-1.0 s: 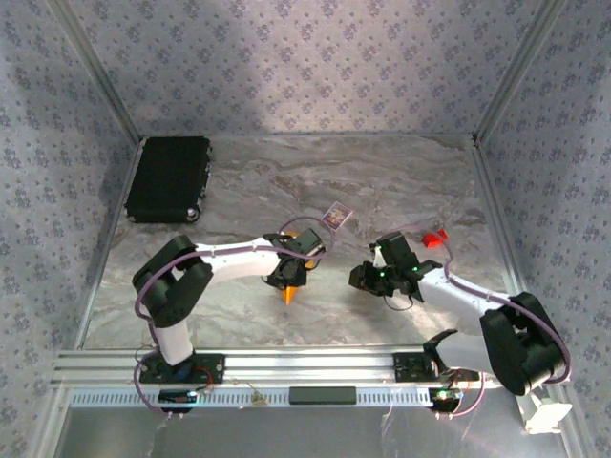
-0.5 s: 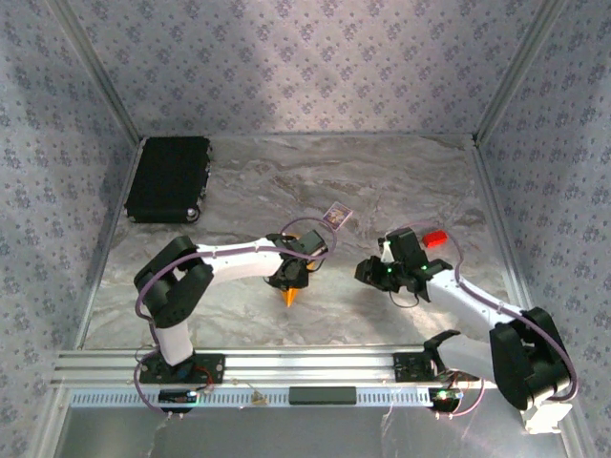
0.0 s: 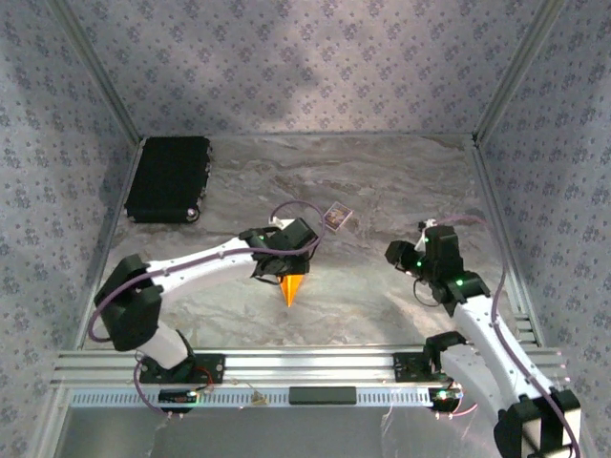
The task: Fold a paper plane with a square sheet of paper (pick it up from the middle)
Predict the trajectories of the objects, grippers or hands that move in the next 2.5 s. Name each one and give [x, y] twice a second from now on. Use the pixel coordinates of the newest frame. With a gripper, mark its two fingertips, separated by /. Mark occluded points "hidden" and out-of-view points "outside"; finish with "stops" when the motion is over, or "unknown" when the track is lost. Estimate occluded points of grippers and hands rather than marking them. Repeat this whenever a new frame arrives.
robot's left gripper: [281, 263]/[301, 262] [215, 228]/[250, 223] [170, 229]/[205, 224] [182, 225]/[214, 223] [186, 218]/[218, 219] [176, 222]/[207, 220]
robot's right gripper: [389, 249]/[398, 253] [426, 226]/[455, 236] [421, 216]/[451, 221] [404, 223]/[437, 223] [413, 218]/[446, 221] [413, 218]/[446, 221]

